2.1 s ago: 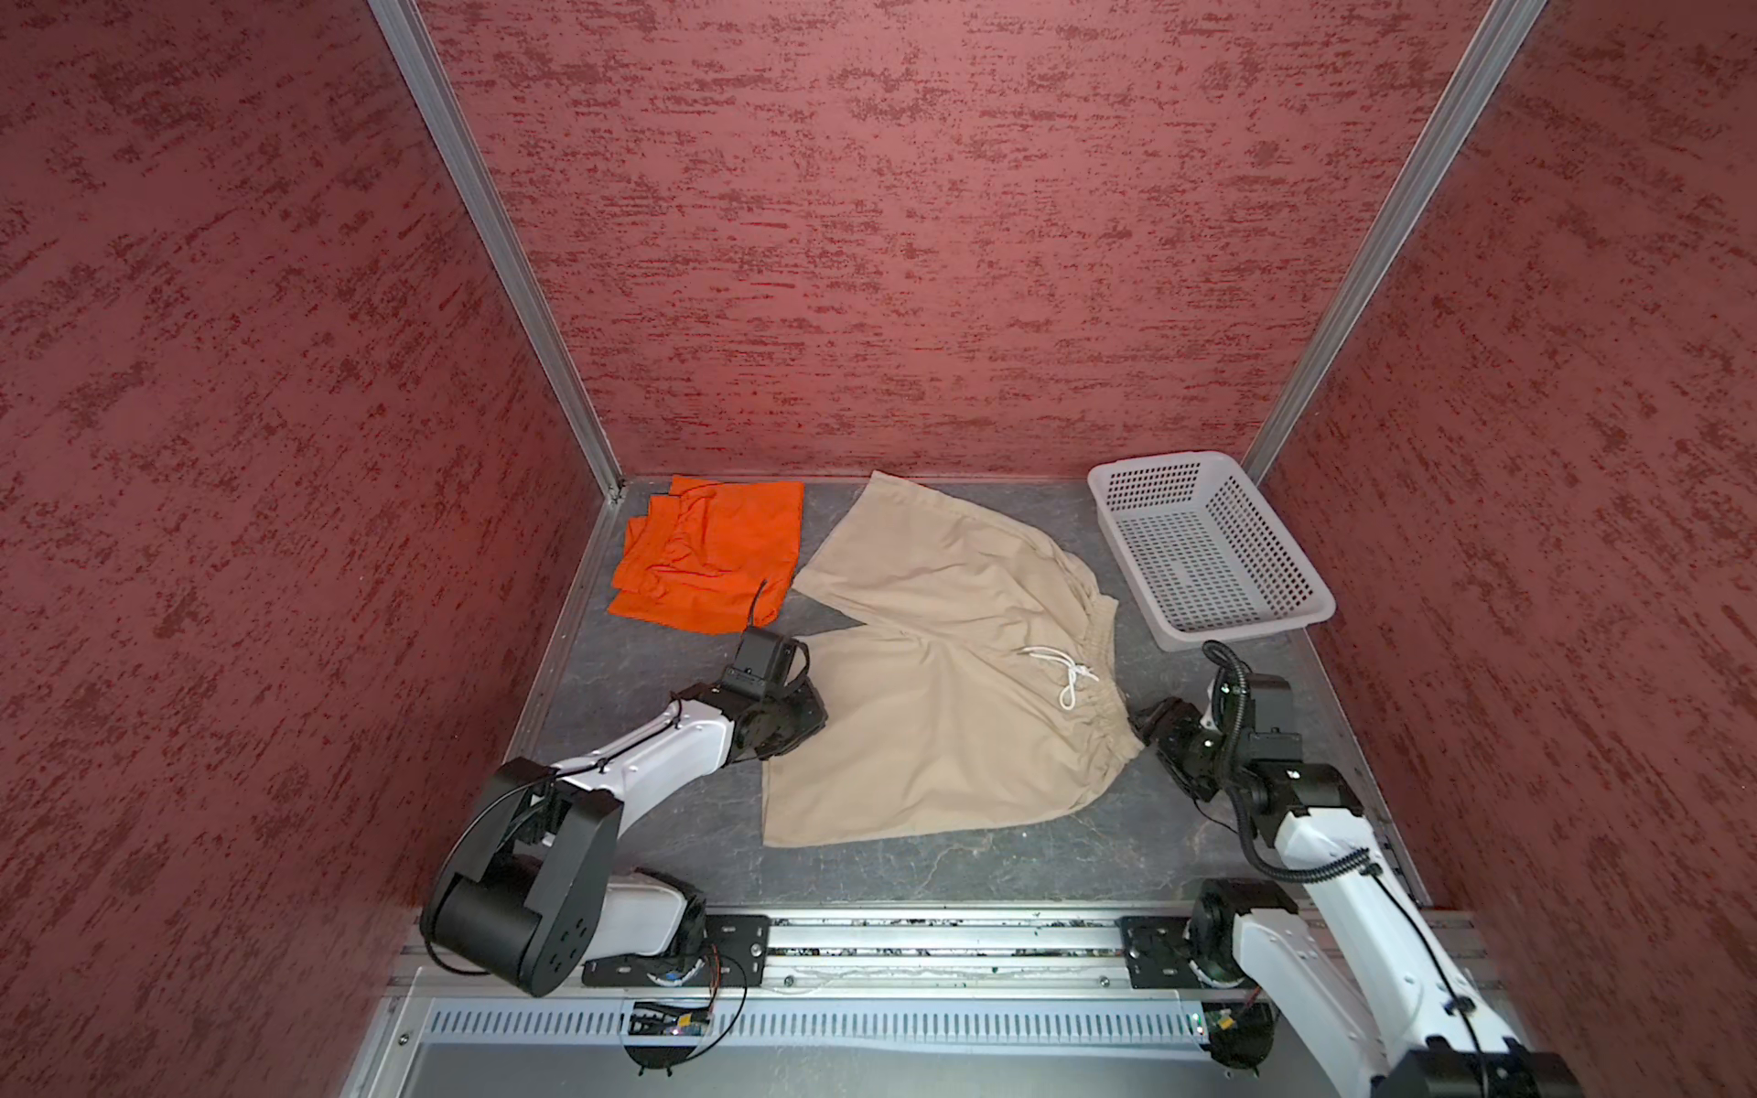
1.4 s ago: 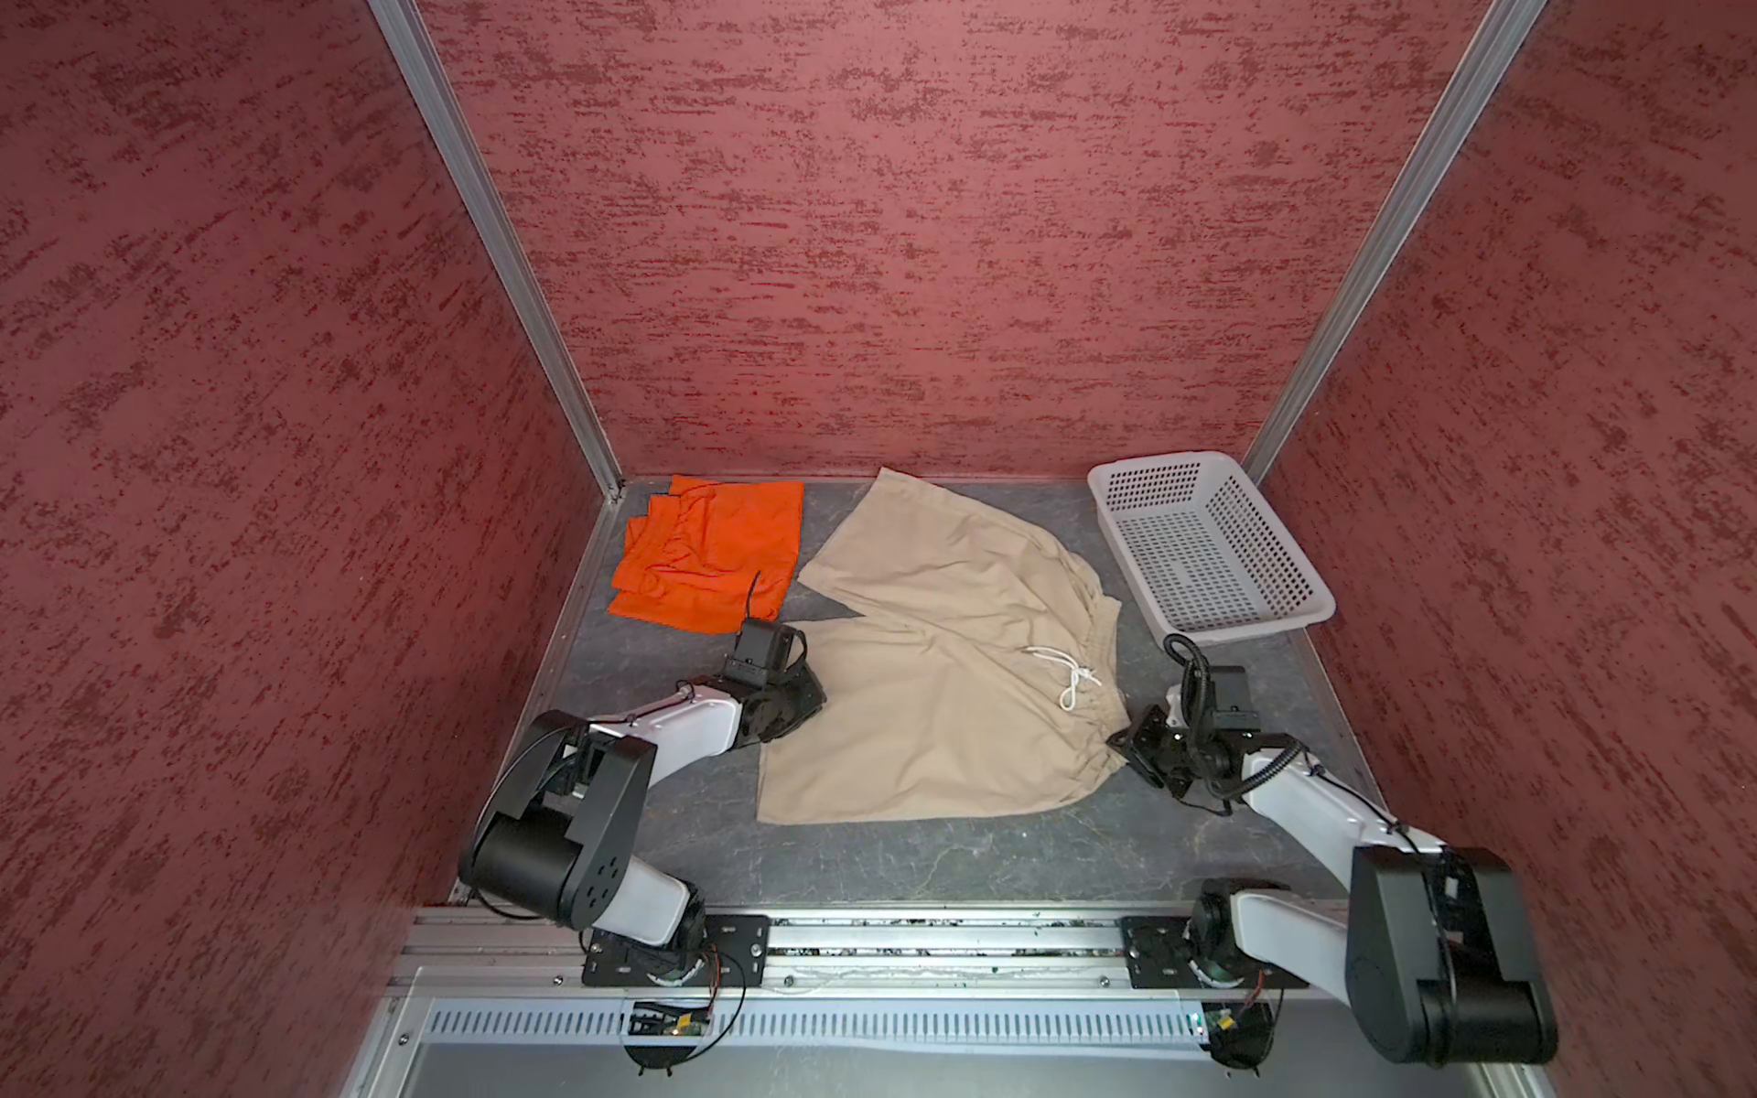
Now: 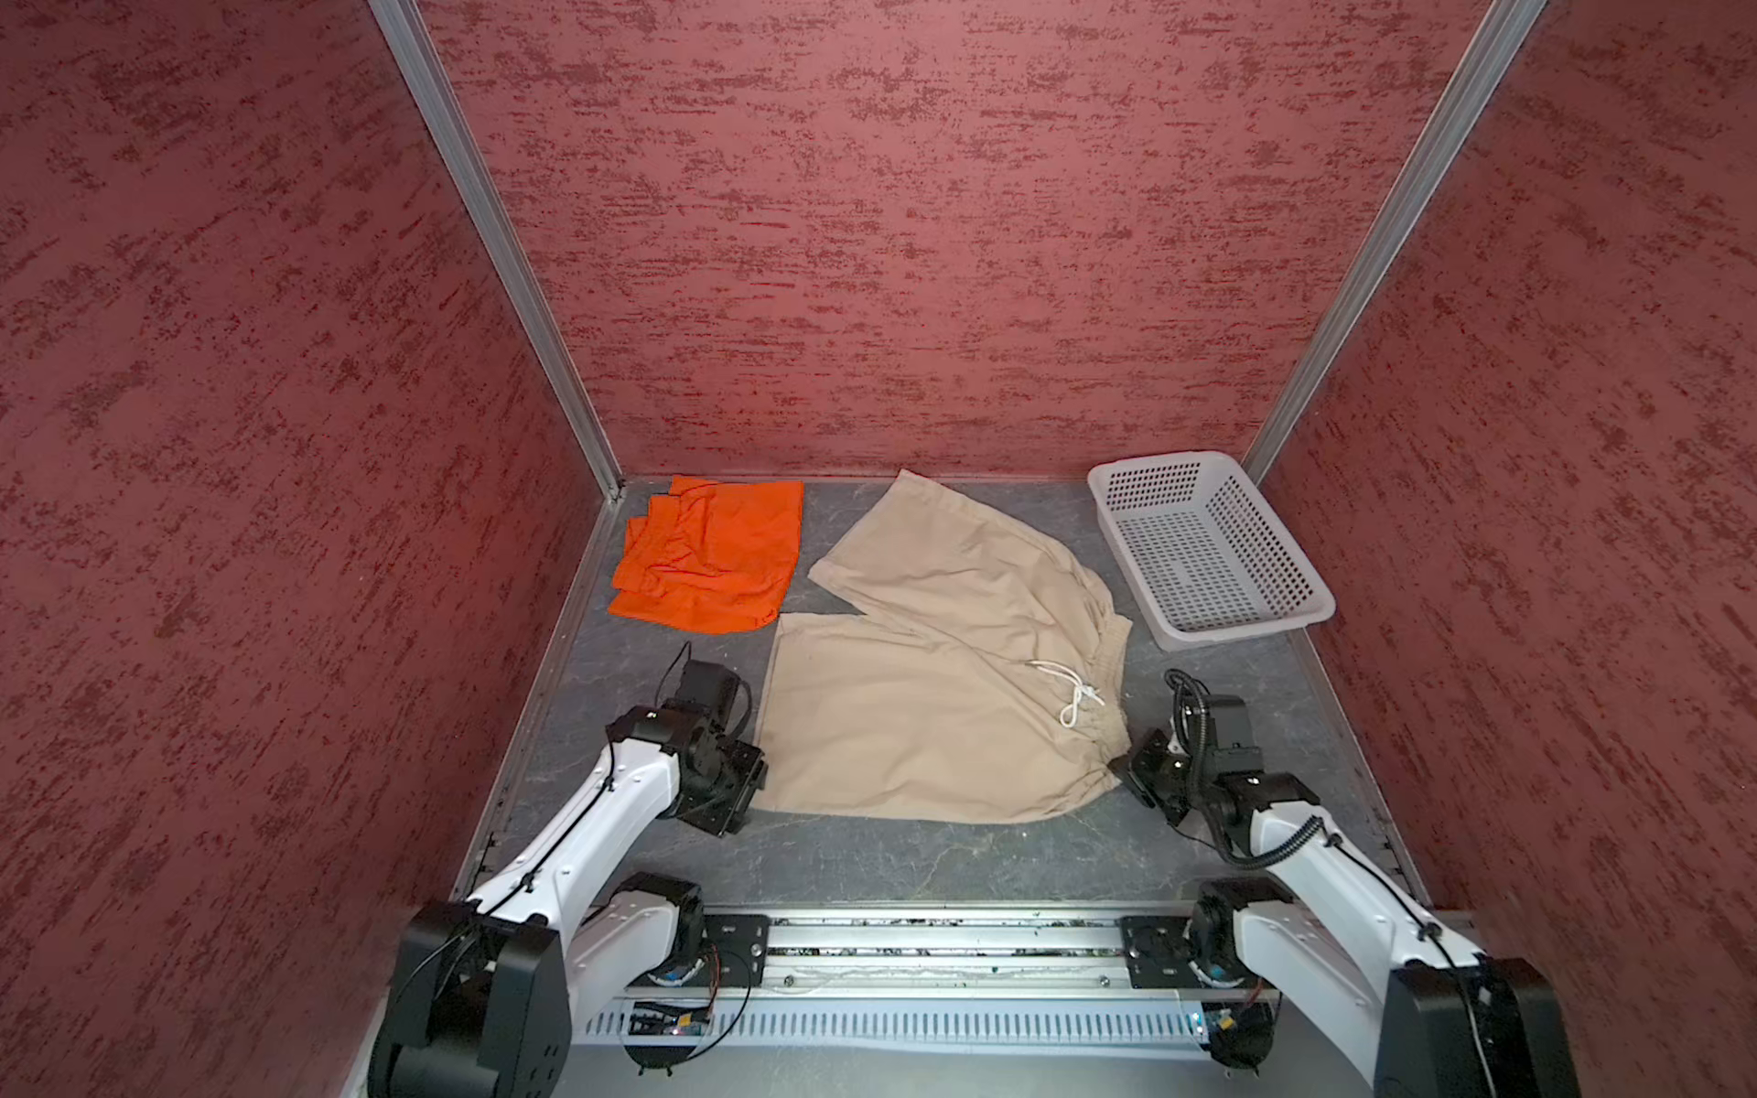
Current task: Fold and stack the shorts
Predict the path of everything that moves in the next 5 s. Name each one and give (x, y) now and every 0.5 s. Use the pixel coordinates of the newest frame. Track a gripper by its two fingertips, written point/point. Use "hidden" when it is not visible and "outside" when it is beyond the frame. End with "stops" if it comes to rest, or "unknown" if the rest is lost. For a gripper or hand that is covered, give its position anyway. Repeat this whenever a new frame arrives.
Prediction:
beige drawstring shorts: (947, 667) (947, 667) (939, 670) (932, 685) (945, 689) (964, 656) (961, 633) (954, 622) stops
robot's left gripper: (747, 820)/(760, 791) (748, 820)/(758, 798) (747, 801)/(748, 800) (722, 825)/(722, 825) (705, 807)/(706, 806) (717, 663)/(718, 663) (758, 545)/(758, 545) (771, 500)/(772, 500) (802, 474)/(803, 474) (827, 456)/(827, 456) (836, 448)/(837, 448)
robot's right gripper: (1108, 765)/(1108, 766) (1108, 764)/(1109, 765) (1105, 759)/(1106, 760) (1094, 785)/(1095, 786) (1127, 830)/(1129, 832) (1139, 780)/(1141, 782) (1152, 737)/(1153, 738) (1155, 718)/(1157, 720) stops

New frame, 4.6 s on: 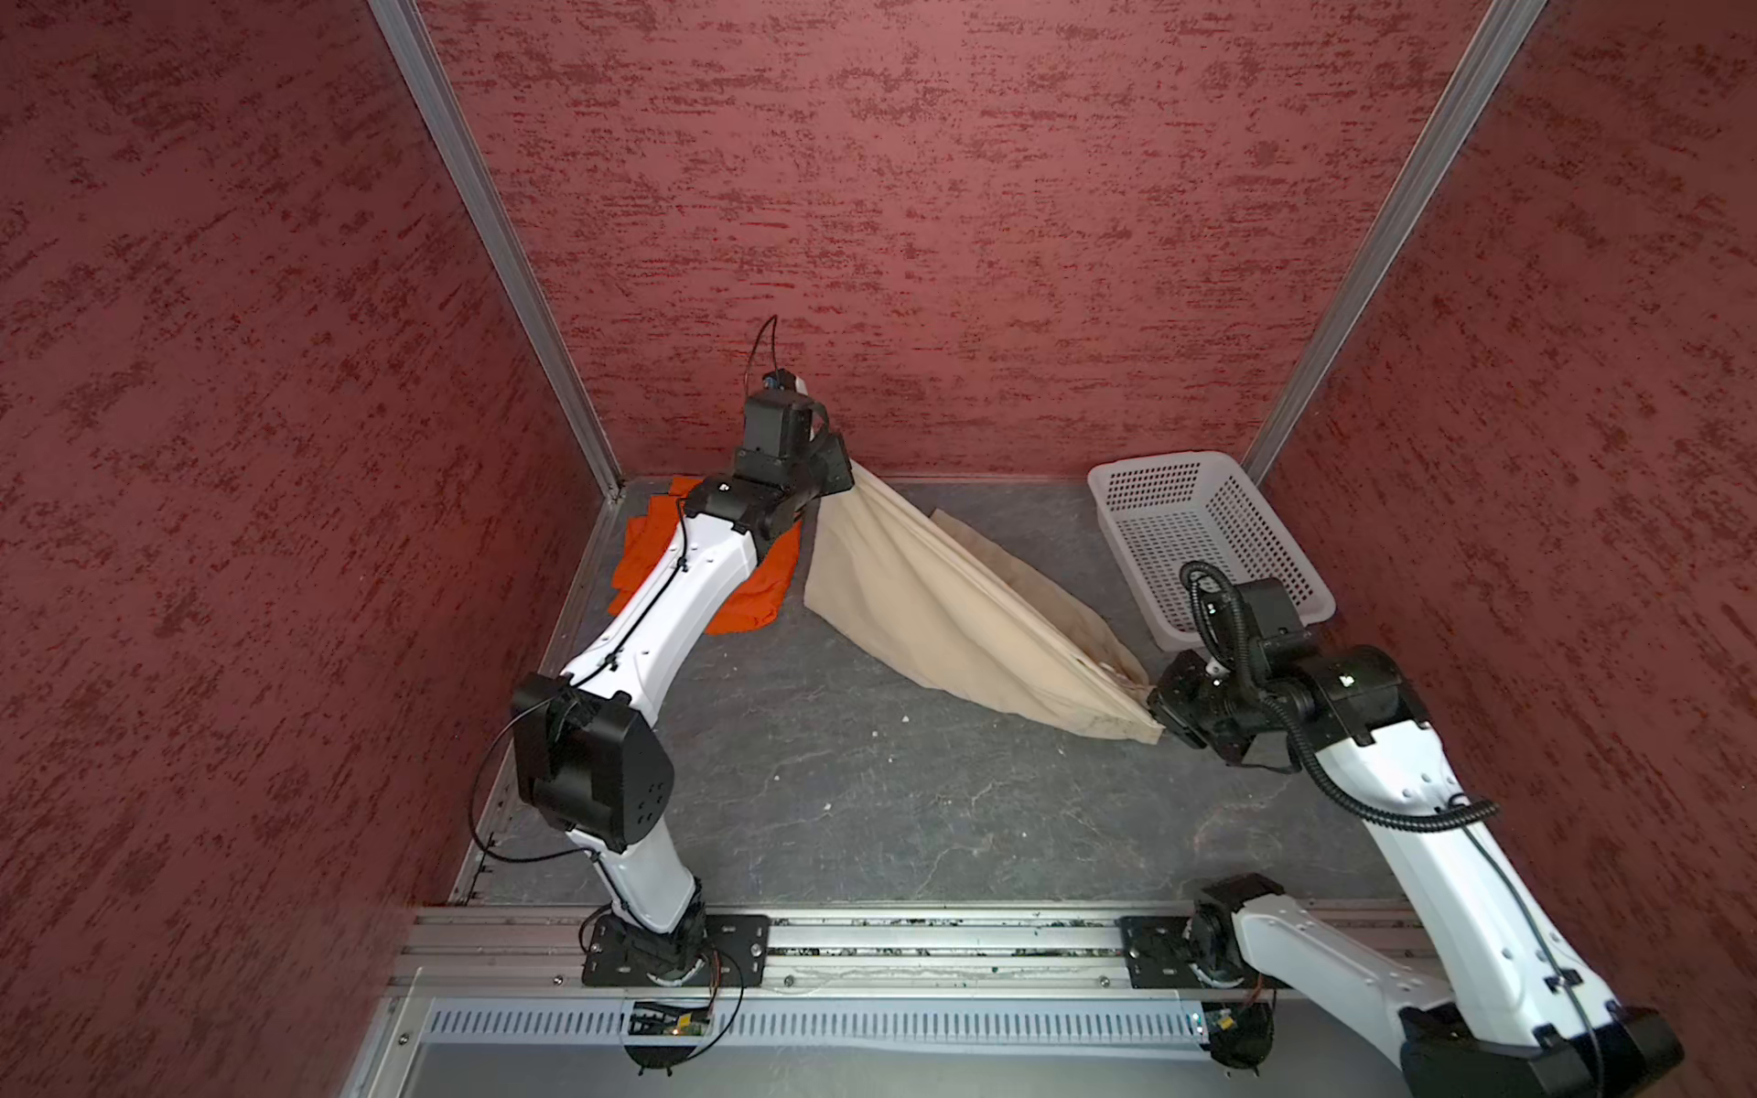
beige drawstring shorts: (958, 612) (960, 612) (964, 615) (981, 629) (991, 637) (991, 637) (992, 637) (989, 640) (968, 656) (948, 661) (942, 662)
robot's left gripper: (829, 451)/(829, 451) (837, 449)/(837, 449) (852, 451)/(853, 451) (893, 473)/(893, 473) (908, 501)/(909, 501) (864, 510)/(896, 504) (809, 596)/(839, 573) (832, 616)/(847, 601) (815, 632)/(817, 631) (771, 637)/(805, 619) (984, 631)/(1005, 667)
robot's right gripper: (1156, 716)/(1157, 718) (1157, 712)/(1158, 714) (1150, 712)/(1151, 713) (1149, 735)/(1150, 736) (1155, 736)/(1156, 737) (1157, 731)/(1158, 732) (1155, 729)/(1156, 730) (1154, 728)/(1156, 729) (1125, 748)/(1126, 749) (1099, 747)/(1100, 749) (1095, 744)/(1096, 746)

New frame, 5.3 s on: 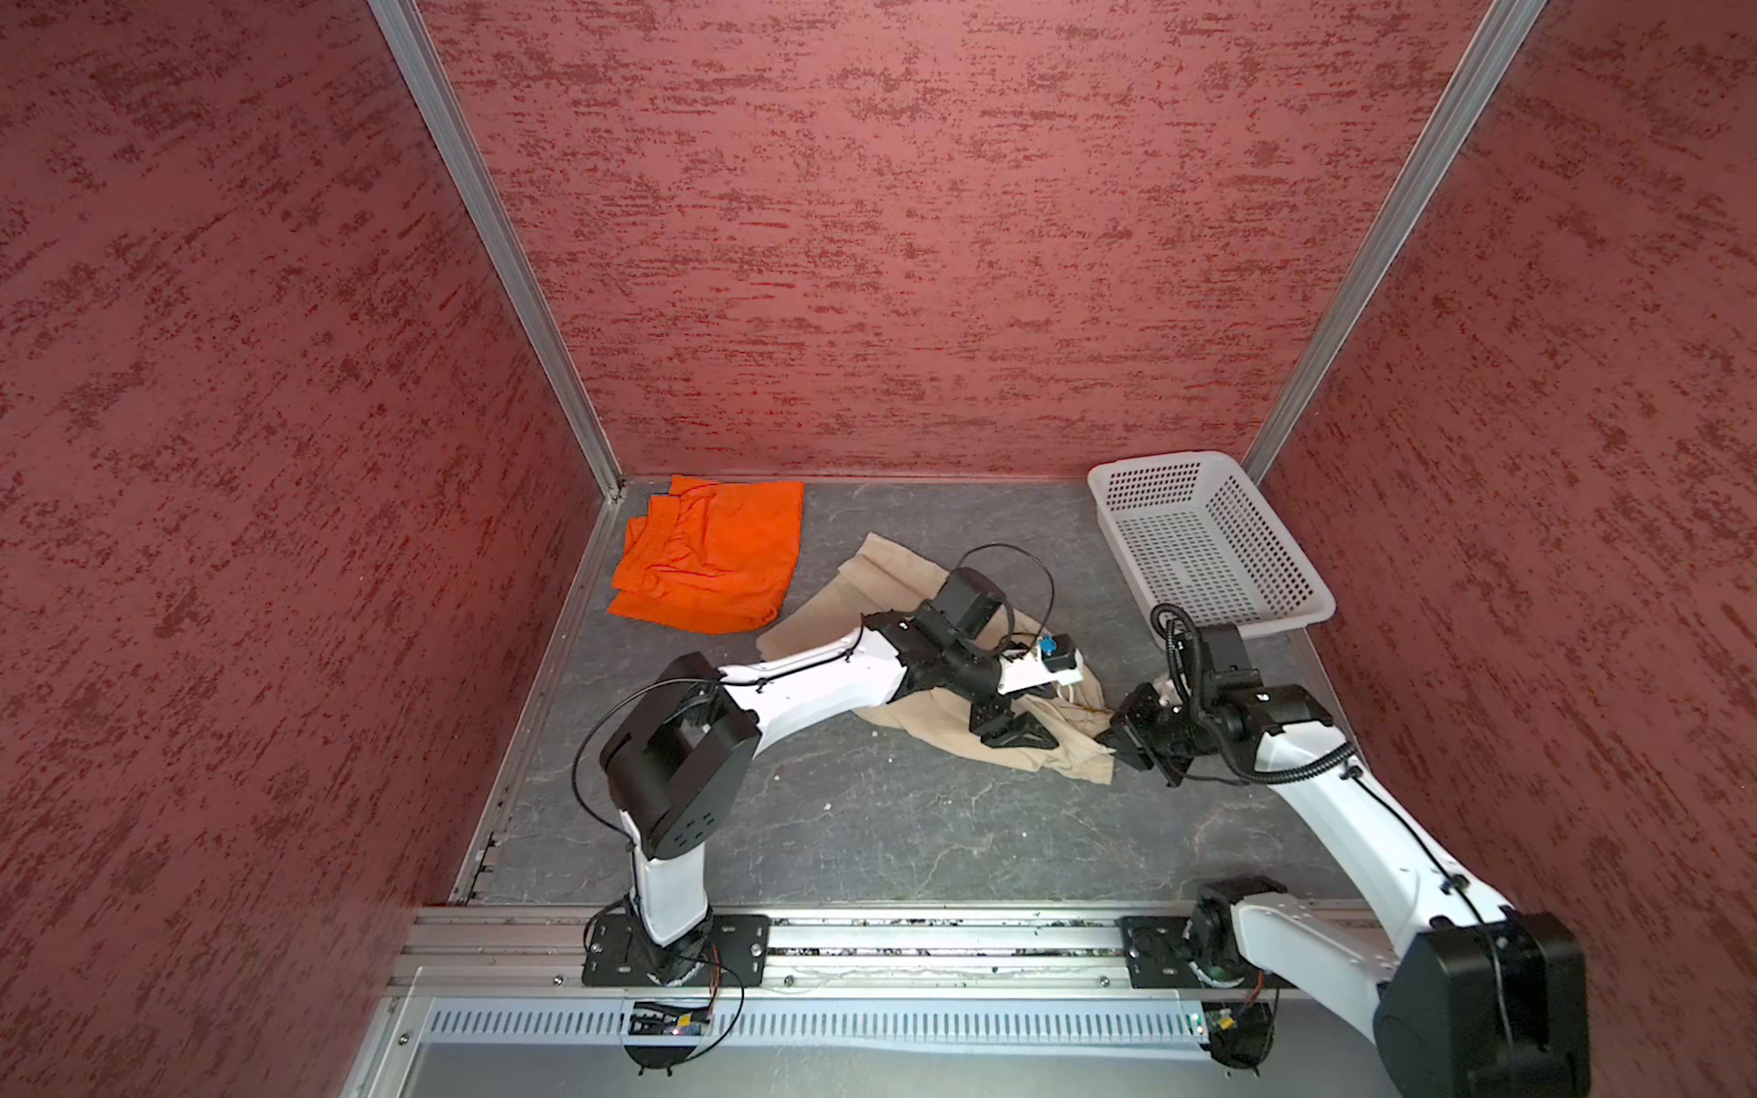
beige drawstring shorts: (942, 662) (942, 662) (942, 662) (943, 666) (953, 675) (956, 680) (960, 684) (959, 690) (955, 696) stops
robot's left gripper: (1055, 698)/(1055, 744) (1085, 746)/(1084, 747) (1073, 745)/(1073, 746) (1071, 715)/(1071, 715) (1091, 690)/(1091, 691) (1097, 703)/(1097, 704) (1088, 668)/(1096, 709) (925, 577)/(952, 589) (833, 663)/(834, 663) (815, 723)/(816, 723) (811, 722)/(812, 722)
robot's right gripper: (1093, 742)/(1094, 743) (1091, 734)/(1092, 736) (1126, 675)/(1130, 682) (1085, 745)/(1085, 745) (1083, 777)/(1084, 779) (1142, 732)/(1153, 747) (1133, 726)/(1137, 732) (1046, 733)/(1046, 733) (1067, 763)/(1067, 763) (1080, 735)/(1091, 743) (940, 658)/(975, 644)

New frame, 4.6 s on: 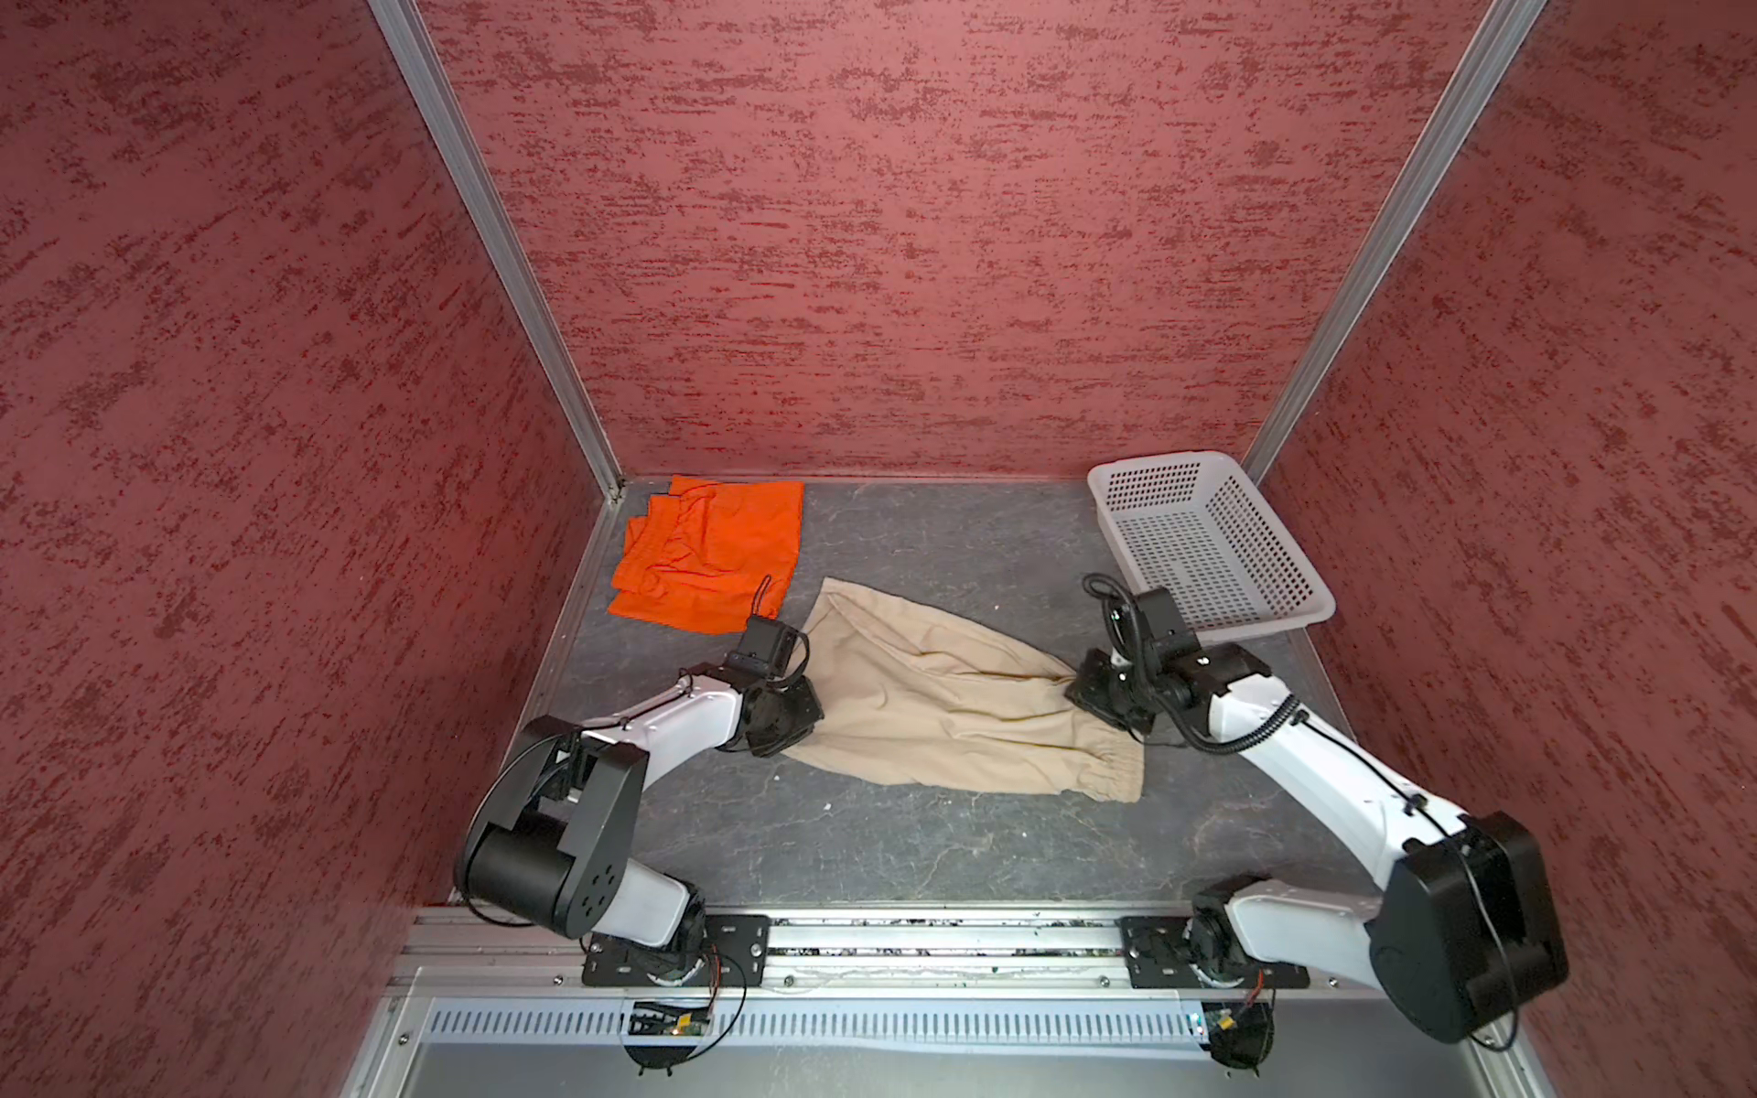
robot's left gripper: (810, 727)/(810, 726) (811, 721)/(812, 721) (811, 722)/(811, 722) (810, 723)/(811, 723) (791, 705)/(812, 692) (826, 693)/(827, 693) (810, 753)/(810, 752) (768, 642)/(798, 633) (805, 571)/(824, 590) (834, 600)/(835, 625) (829, 609)/(829, 609)
robot's right gripper: (1062, 693)/(1080, 702) (922, 676)/(956, 657) (918, 667)/(940, 651) (939, 609)/(939, 609) (952, 595)/(975, 587) (1010, 701)/(1011, 702) (1051, 719)/(1051, 719) (1051, 722)/(1052, 722) stops

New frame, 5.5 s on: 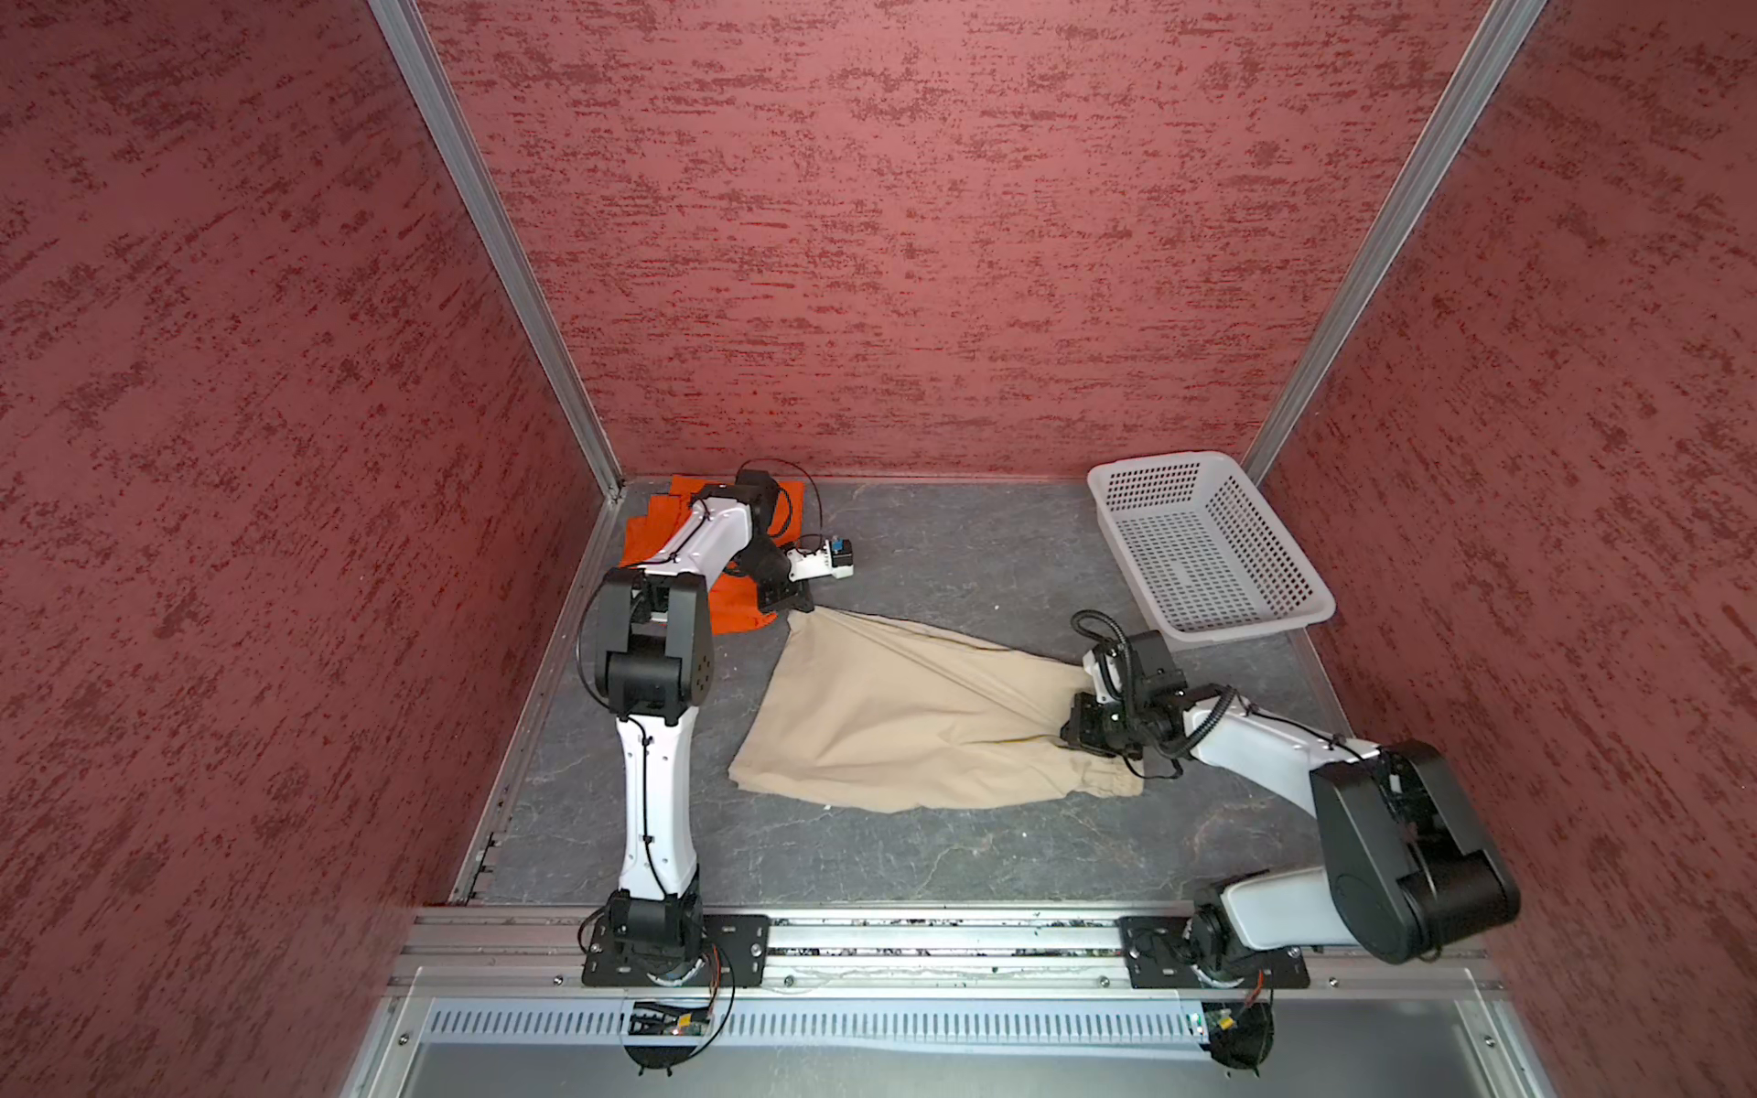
robot's left gripper: (810, 608)/(810, 608) (807, 553)/(820, 576) (829, 640)/(842, 641) (792, 694)/(793, 694) (793, 683)/(812, 679) (984, 654)/(1015, 681) (1113, 764)/(1122, 823) (1102, 764)/(1103, 768) (1096, 742)/(1097, 743) (1096, 763)/(1096, 764) (1098, 760)/(1098, 761)
robot's right gripper: (1062, 734)/(1064, 734) (1055, 683)/(1066, 686) (1016, 690)/(1027, 693) (1030, 710)/(1044, 716) (1033, 694)/(1052, 704) (1162, 632)/(1187, 655) (1179, 676)/(1196, 709) (1147, 716)/(1162, 761) (1113, 709)/(1116, 754) stops

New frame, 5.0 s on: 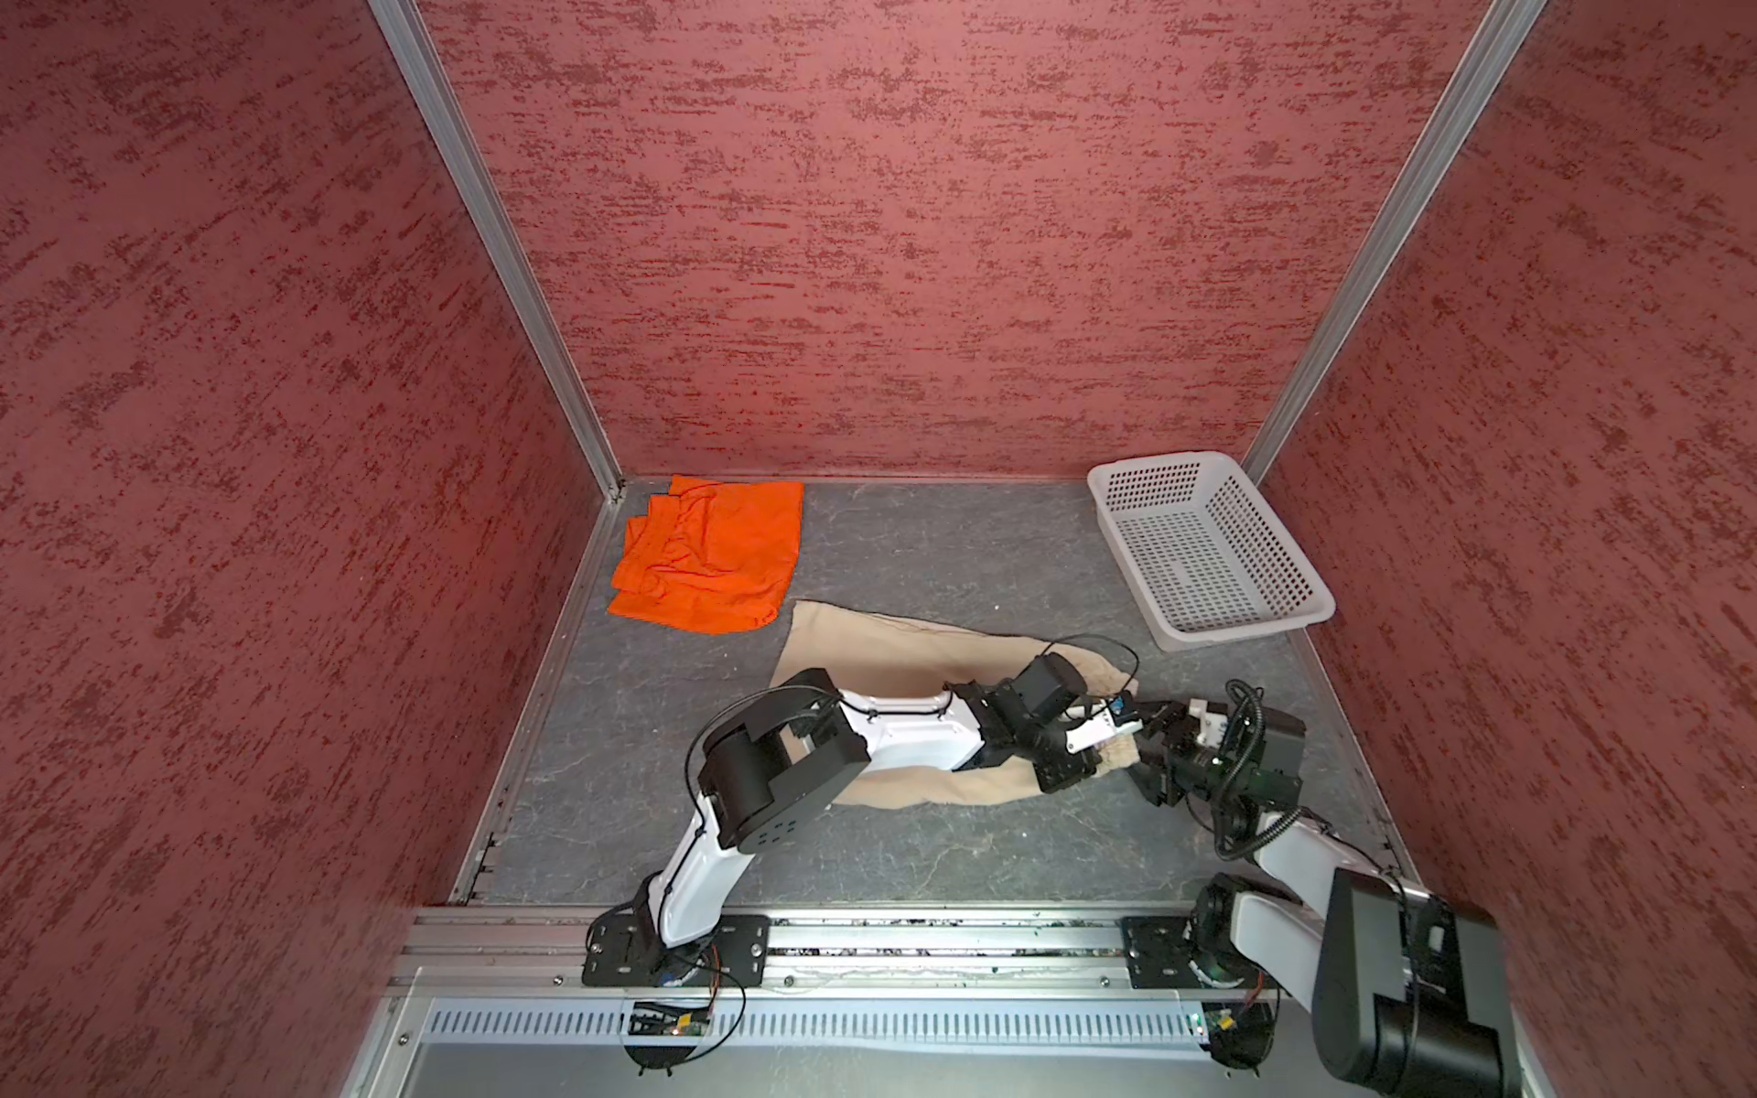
beige drawstring shorts: (939, 705) (953, 708) (986, 689) (957, 699) (928, 709) (916, 712) (909, 713) (905, 713) (904, 712) (903, 711) (861, 647)
robot's left gripper: (1098, 760)/(1098, 761) (1070, 719)/(1084, 743) (886, 675)/(912, 671) (859, 724)/(875, 718) (850, 718)/(866, 711) (779, 712)/(803, 689) (786, 744)/(807, 709) (800, 735)/(820, 702) (838, 712)/(857, 687) (847, 700)/(850, 698) (820, 623)/(825, 623)
robot's right gripper: (1110, 704)/(1112, 748) (1132, 690)/(1135, 696) (1103, 601)/(1109, 605) (984, 593)/(991, 593) (895, 659)/(903, 658) (823, 704)/(859, 701) (848, 668)/(861, 669) (859, 719)/(864, 720) (860, 720)/(864, 721) (862, 717)/(875, 719) (927, 697)/(949, 704)

